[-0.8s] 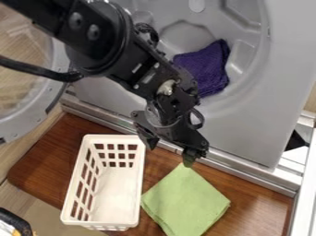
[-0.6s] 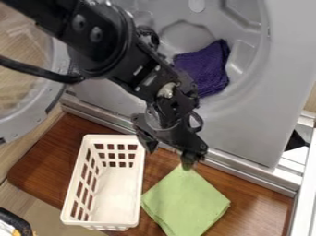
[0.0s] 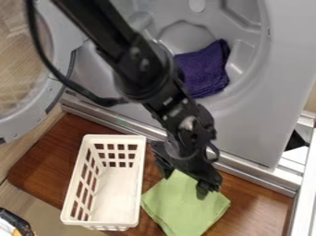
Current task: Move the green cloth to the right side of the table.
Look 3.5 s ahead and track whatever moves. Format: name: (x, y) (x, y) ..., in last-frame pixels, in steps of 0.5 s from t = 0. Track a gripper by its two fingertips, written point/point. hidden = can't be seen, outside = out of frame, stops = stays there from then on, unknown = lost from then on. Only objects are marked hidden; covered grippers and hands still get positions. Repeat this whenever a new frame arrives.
green cloth: (185, 202) (185, 202) (186, 203) (198, 201) (217, 205) (235, 211) (244, 210) (244, 212)
black robot gripper: (166, 178)/(200, 199) (165, 185)/(198, 205) (167, 192)/(198, 211) (180, 191)/(211, 210) (201, 194)/(231, 215) (220, 198)/(249, 221) (229, 197)/(258, 219) (230, 197)/(260, 222)

